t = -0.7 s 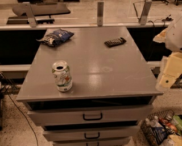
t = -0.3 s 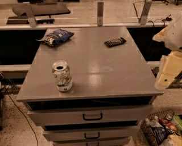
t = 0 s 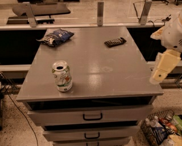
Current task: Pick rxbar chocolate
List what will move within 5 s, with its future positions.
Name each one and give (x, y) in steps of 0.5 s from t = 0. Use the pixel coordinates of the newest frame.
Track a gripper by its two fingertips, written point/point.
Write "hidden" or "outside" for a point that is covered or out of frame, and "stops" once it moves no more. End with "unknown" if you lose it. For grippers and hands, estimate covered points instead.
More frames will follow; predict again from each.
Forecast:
black chocolate rxbar: (115, 42) (115, 42) (115, 42) (115, 42) (115, 42) (115, 42) (115, 42) (113, 41) (109, 41) (105, 43) (102, 42)
robot gripper: (153, 83)/(152, 76) (145, 70)/(145, 64) (135, 62)/(137, 56) (125, 56)/(128, 51) (115, 50)/(119, 45) (113, 48)/(116, 44) (113, 46)/(115, 42) (113, 43)/(114, 41) (112, 42)/(113, 40) (109, 41)/(110, 39) (107, 38)/(108, 36)

